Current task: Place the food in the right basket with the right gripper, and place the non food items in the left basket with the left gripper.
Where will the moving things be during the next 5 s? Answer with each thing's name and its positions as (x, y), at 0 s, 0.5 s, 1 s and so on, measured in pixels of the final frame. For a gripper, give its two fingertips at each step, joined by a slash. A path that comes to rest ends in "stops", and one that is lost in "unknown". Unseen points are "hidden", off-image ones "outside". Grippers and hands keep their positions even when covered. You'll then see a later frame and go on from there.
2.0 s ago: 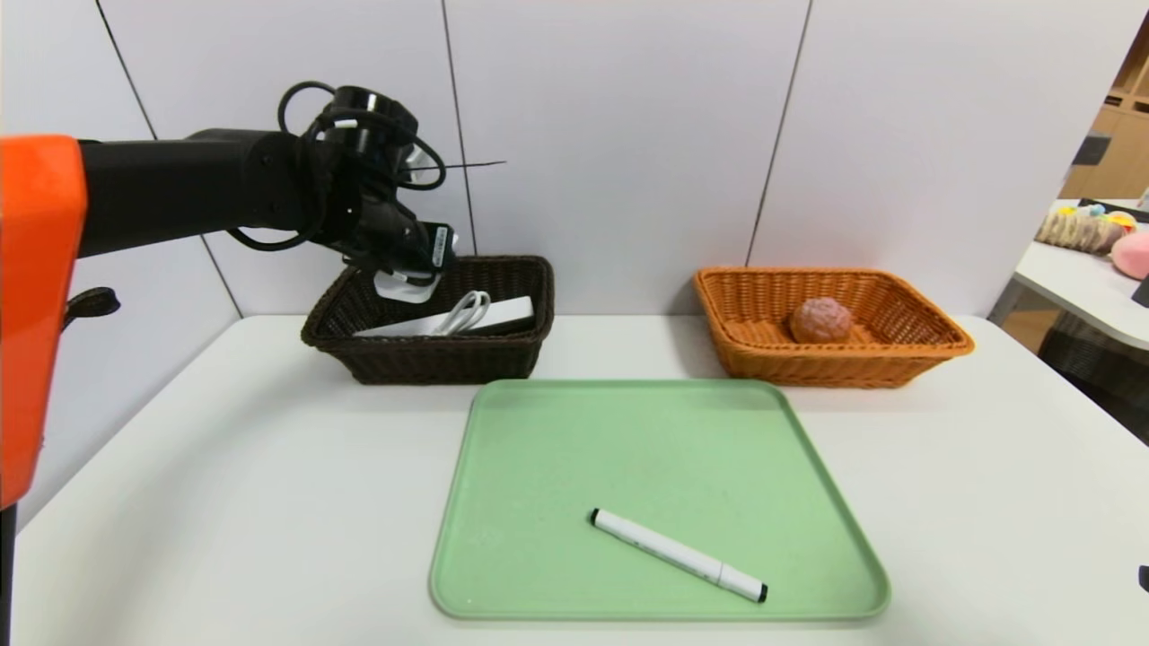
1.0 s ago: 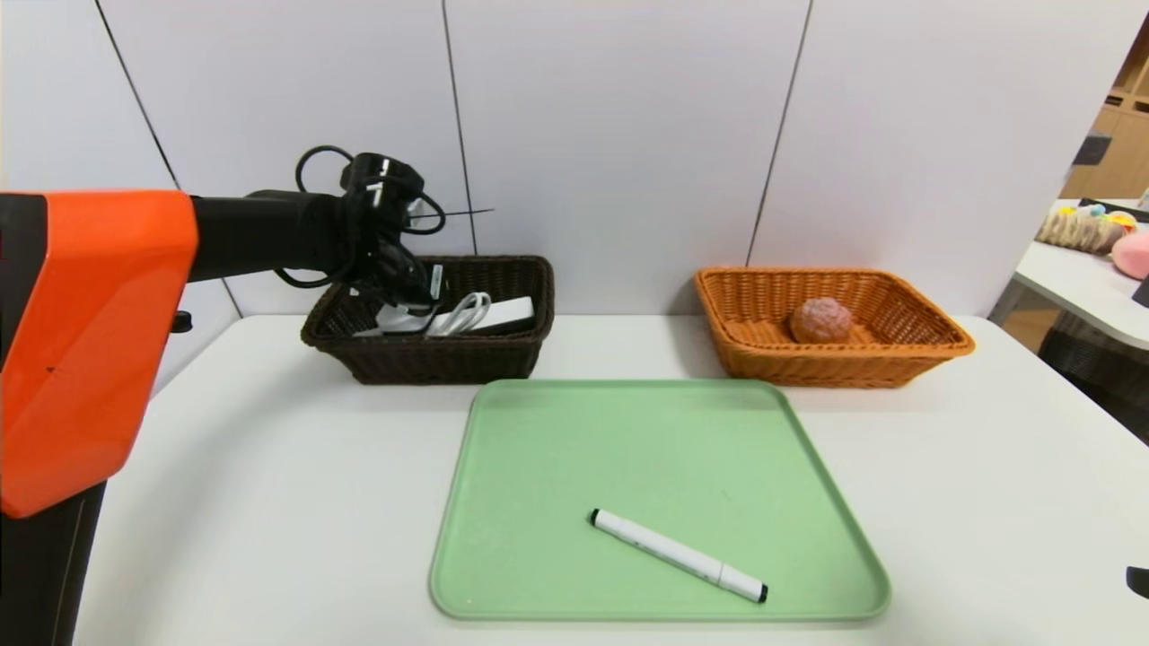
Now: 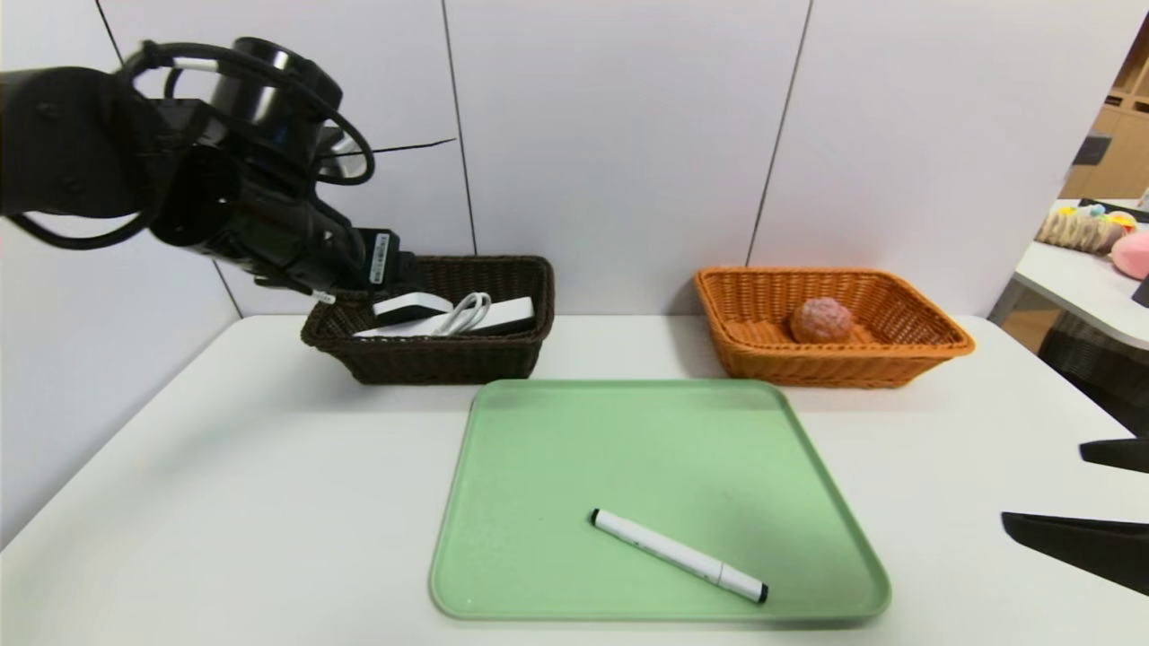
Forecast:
white marker pen: (679, 554) (679, 554) (679, 554) (679, 554) (679, 554) (679, 554) (679, 554) (679, 554) (676, 543) (667, 499) (646, 425)
robot's left gripper: (339, 278)/(424, 281) (214, 351)/(324, 380) outside/(139, 466) outside/(35, 481) outside outside outside outside stops
robot's right gripper: (1019, 529)/(1093, 459) (769, 529)/(828, 443) (680, 539)/(740, 465) (649, 562)/(709, 488) (637, 573)/(698, 499) (632, 580)/(694, 504) (630, 582)/(692, 506) (640, 585)/(689, 522) (664, 552)/(671, 543) (664, 537)/(670, 530) (643, 430)/(650, 424)

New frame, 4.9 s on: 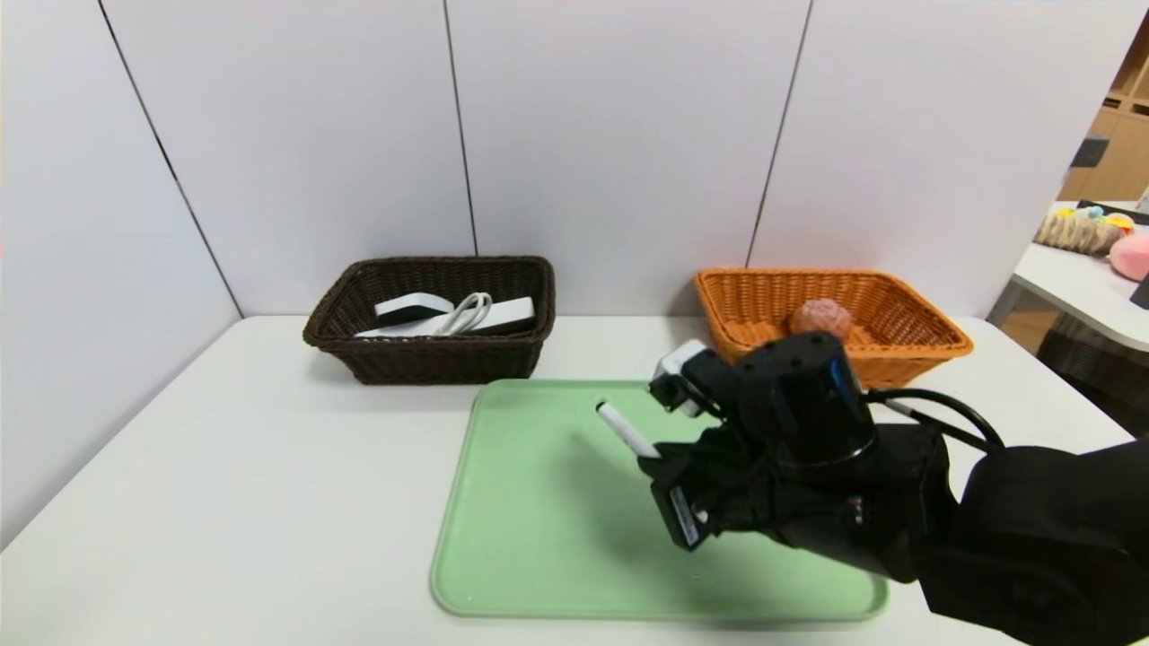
white marker pen: (661, 467) (605, 314) (548, 230) (513, 245) (503, 262) (492, 303) stops
robot's left gripper: outside outside outside outside/(6, 533) outside/(13, 552) outside/(19, 554) outside/(23, 546) outside/(91, 452) outside/(131, 436) outside/(103, 477) outside
robot's right gripper: (652, 471)/(659, 465) (602, 317)/(609, 313) (548, 231)/(556, 229) (513, 236)/(520, 235) (502, 254)/(509, 252) (489, 267)/(522, 259) (483, 239)/(542, 228) (596, 154)/(674, 142) (871, 410)/(958, 367) (1032, 561)/(1130, 513) outside

